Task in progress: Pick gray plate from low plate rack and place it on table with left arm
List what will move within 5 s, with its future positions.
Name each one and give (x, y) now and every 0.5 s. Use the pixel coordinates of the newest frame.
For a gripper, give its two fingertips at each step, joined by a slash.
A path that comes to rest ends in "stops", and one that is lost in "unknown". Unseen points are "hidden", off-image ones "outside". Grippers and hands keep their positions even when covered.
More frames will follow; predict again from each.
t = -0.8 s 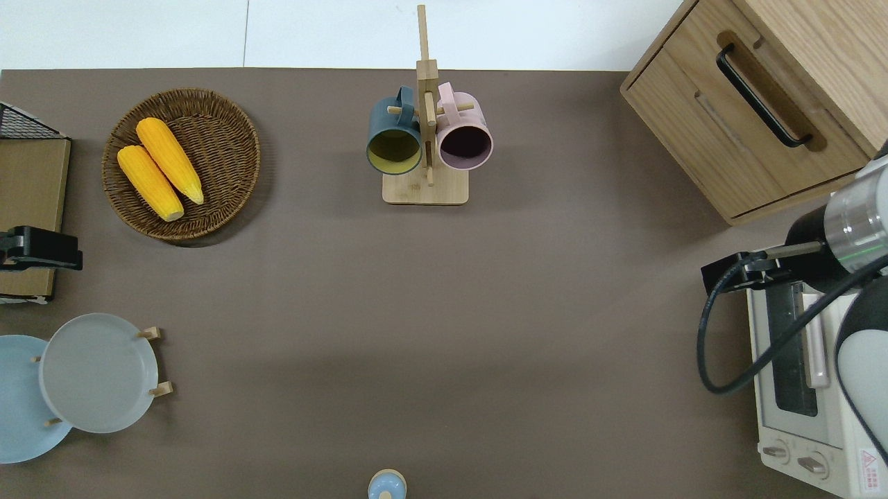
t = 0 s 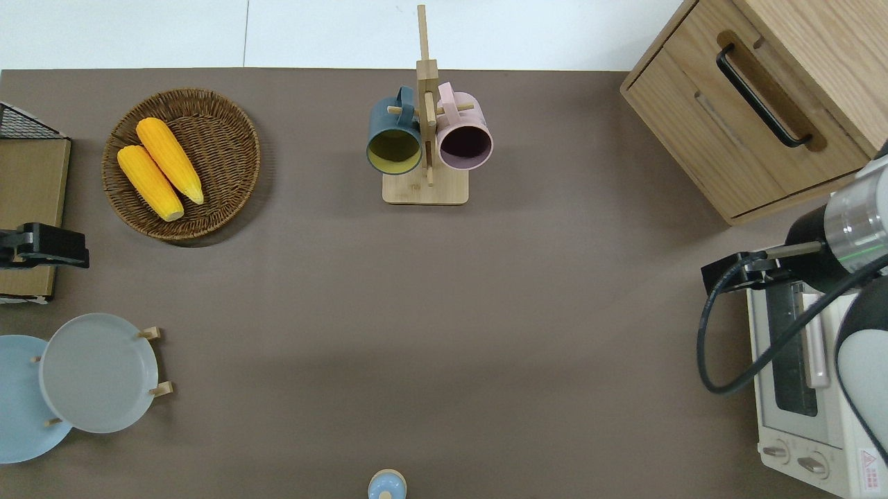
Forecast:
gray plate: (98, 373) (98, 373) (98, 373) (98, 373) (98, 373) (98, 373) (92, 373) (73, 373) (99, 353) (163, 321) (214, 312)
left gripper: (87, 251)/(87, 263) (87, 248)/(86, 268) (95, 284)/(92, 299) (97, 324)/(91, 338) (92, 338)/(85, 352) (86, 351)/(80, 366) (81, 349)/(74, 364) (61, 346)/(54, 361) (73, 338)/(68, 351) (118, 325)/(117, 334) (175, 319)/(175, 328)

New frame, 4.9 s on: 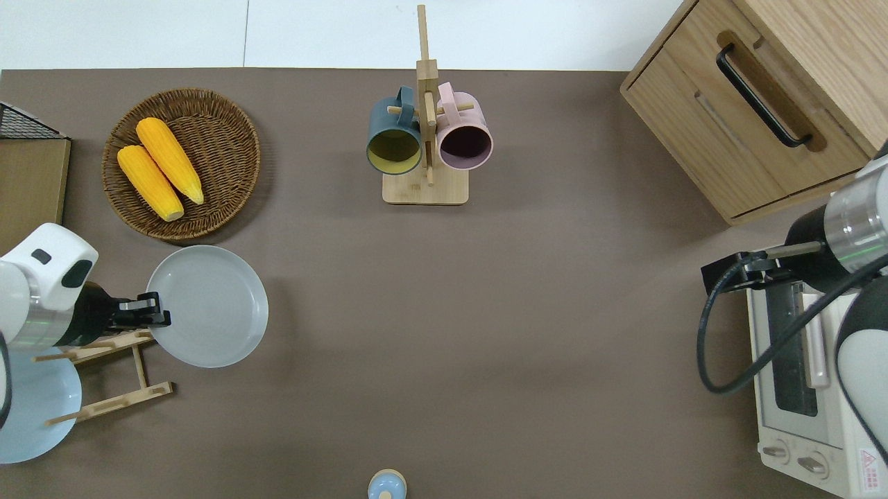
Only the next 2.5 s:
gray plate: (207, 306) (260, 348) (284, 360) (293, 361) stops
left gripper: (168, 313)/(168, 323) (223, 355)/(222, 363) (247, 366)/(246, 375) (253, 360)/(253, 370) (229, 337)/(229, 351) (175, 308)/(175, 323)

